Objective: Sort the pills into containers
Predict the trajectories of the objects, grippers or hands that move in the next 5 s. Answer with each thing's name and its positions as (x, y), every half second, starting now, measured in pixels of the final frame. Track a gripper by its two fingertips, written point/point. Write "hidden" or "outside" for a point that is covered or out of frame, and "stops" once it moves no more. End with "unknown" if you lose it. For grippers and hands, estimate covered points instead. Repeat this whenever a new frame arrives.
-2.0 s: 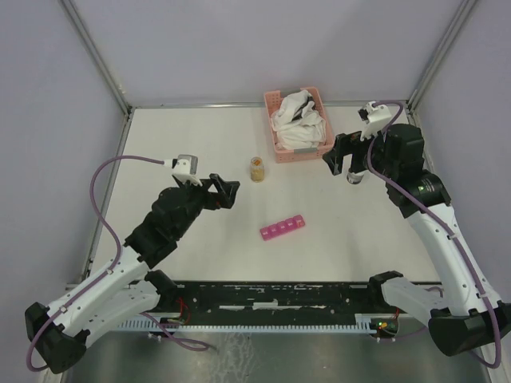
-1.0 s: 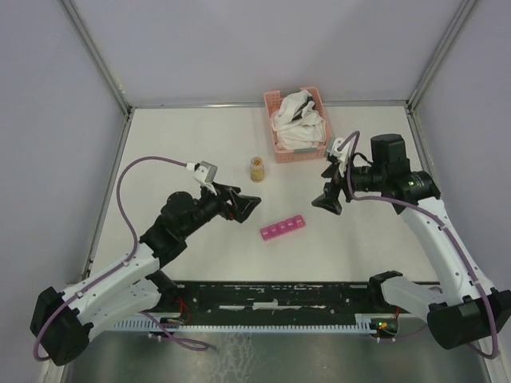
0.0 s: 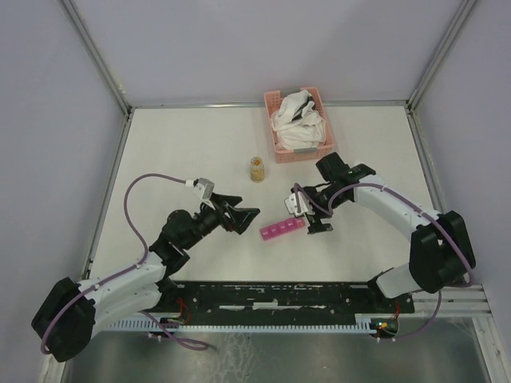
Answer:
pink pill organizer: (283, 227) (283, 227) (283, 227) (283, 227) (283, 227) (283, 227) (283, 221) (282, 208) (283, 206) (281, 208) (280, 209)
robot's left gripper: (242, 198)/(258, 209) (228, 201)/(245, 209) (227, 202)/(245, 209) (228, 202)/(246, 210) (228, 202)/(246, 209) (228, 202)/(246, 209) (237, 204)/(252, 215) (242, 196)/(255, 202) (257, 203)/(267, 197) (270, 211)/(279, 205) (282, 209)/(285, 207)
robot's right gripper: (308, 232)/(297, 208) (298, 233)/(288, 211) (295, 234)/(287, 215) (293, 231)/(286, 216) (293, 231)/(287, 216) (293, 231)/(288, 220) (294, 224)/(290, 212) (292, 214)/(290, 201) (293, 211)/(291, 198) (292, 214)/(289, 201) (291, 214)/(288, 201)

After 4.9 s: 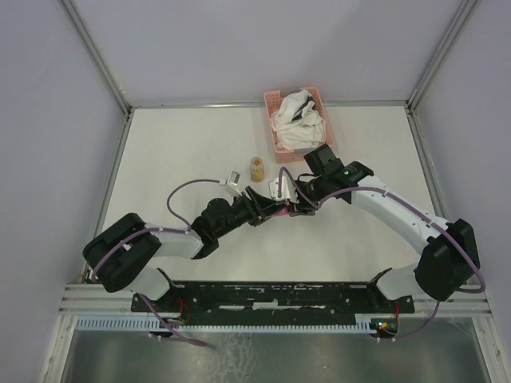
pink pill organizer: (280, 209) (280, 210) (280, 213) (280, 214) (281, 215) (281, 215) (283, 218) stops
robot's left gripper: (281, 209)/(286, 205) (283, 210)/(285, 208) (281, 213)/(284, 211) (281, 216)/(284, 214) (282, 215)/(284, 213) (283, 215)/(285, 212) (282, 218)/(284, 216) (283, 221)/(286, 219) stops
robot's right gripper: (290, 214)/(288, 201) (291, 215)/(289, 202) (292, 219)/(289, 205) (296, 213)/(295, 190) (292, 224)/(289, 200) (294, 218)/(291, 195) (295, 208)/(295, 189) (292, 206)/(292, 197) (291, 206)/(292, 193) (301, 205)/(303, 188) (312, 225)/(308, 204)

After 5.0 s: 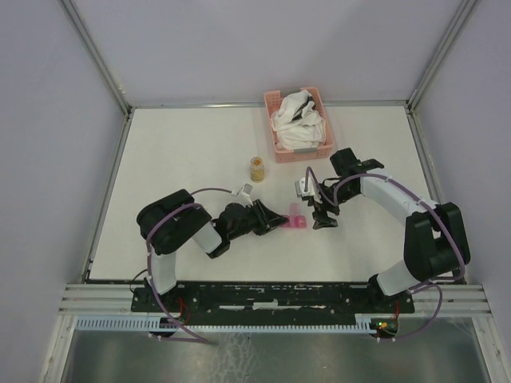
robot's left gripper: (284, 222)/(287, 220) (282, 223)/(287, 219) (272, 222)/(284, 216) (263, 223)/(277, 215) (249, 222)/(265, 214) (240, 202)/(263, 204) (231, 180)/(251, 181) (218, 190)/(236, 189) stops
robot's right gripper: (314, 227)/(309, 206) (314, 230)/(308, 208) (314, 229)/(308, 208) (313, 228)/(307, 207) (314, 228)/(308, 207) (312, 221)/(308, 199) (296, 183)/(299, 162) (266, 170)/(273, 151) (250, 166)/(260, 148) (253, 169)/(261, 155) (254, 168)/(259, 158)

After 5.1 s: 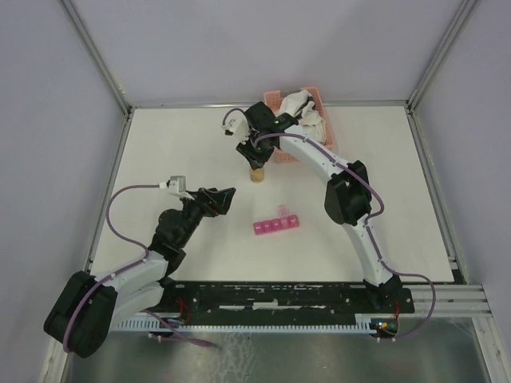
clear bottle of yellow pills: (257, 170) (261, 178) (281, 212) (281, 217) (280, 216) (281, 222) (284, 227) (278, 222) stops
pill bottle cap: hidden hidden (290, 202) (290, 207) (290, 207) (291, 213) (294, 219) (287, 213) stops
robot's left gripper: (216, 188)/(233, 188) (227, 190)/(242, 196) (259, 202)/(272, 224) (272, 205)/(286, 227) (282, 208)/(291, 221) (284, 217)/(291, 229) (286, 224)/(292, 238) (281, 218)/(289, 230) (278, 214)/(287, 225) stops
robot's right gripper: (254, 167)/(259, 159) (261, 172)/(266, 164) (287, 202)/(290, 192) (288, 212)/(290, 203) (286, 211)/(288, 201) (290, 219)/(289, 208) (297, 228)/(289, 216) (291, 217)/(290, 190) (281, 212)/(293, 199) (281, 213)/(288, 206) (283, 213)/(286, 207)

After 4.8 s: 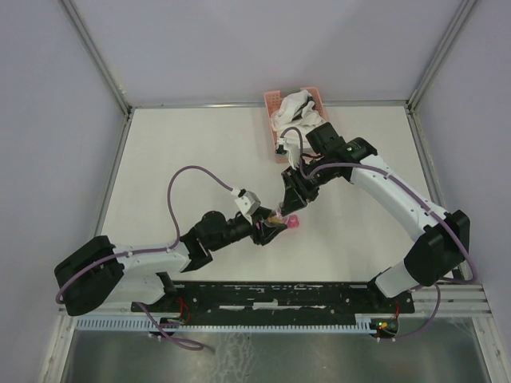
pill bottle cap: (285, 210) (289, 213) (290, 214) (288, 214) (288, 214) (288, 214) (289, 214) (290, 215) (293, 214) (300, 213) hidden
robot's left gripper: (278, 213)/(286, 225) (282, 216)/(289, 230) (281, 219)/(289, 232) (281, 219)/(288, 232) (281, 220)/(288, 232) (281, 219)/(288, 231) (281, 218)/(288, 230) (283, 221)/(289, 234) (285, 219)/(291, 232) (281, 225)/(288, 237) (271, 224)/(278, 235)
robot's right gripper: (282, 212)/(287, 207) (292, 220)/(286, 208) (298, 228)/(280, 201) (286, 216)/(292, 196) (282, 219)/(294, 208) (282, 219)/(289, 213) (285, 219)/(287, 211) (291, 224)/(284, 213) (296, 222)/(286, 211) (302, 221)/(293, 209) (312, 187)/(317, 178)

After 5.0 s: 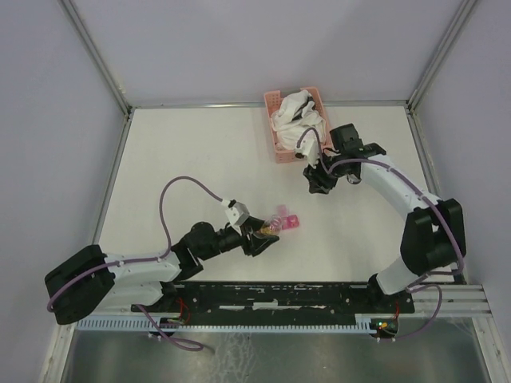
clear bottle of yellow pills: (270, 227) (268, 223) (267, 221) (268, 220) (265, 217) (264, 217) (266, 221) (262, 202) (260, 191) (259, 183) (259, 179)
robot's left gripper: (271, 224)/(278, 236) (268, 219)/(276, 230) (268, 218)/(276, 229) (269, 216)/(276, 228) (267, 214)/(274, 226) (265, 212)/(272, 224) (269, 216)/(273, 231) (267, 202)/(273, 215) (259, 176)/(268, 187) stops
robot's right gripper: (311, 190)/(315, 180) (313, 177)/(322, 169) (309, 177)/(321, 165) (301, 186)/(306, 168) (300, 201)/(301, 181) (302, 207)/(302, 187) (313, 223)/(306, 199) (300, 212)/(299, 188) (272, 202)/(272, 180) (261, 206)/(261, 187) (258, 203)/(257, 184)

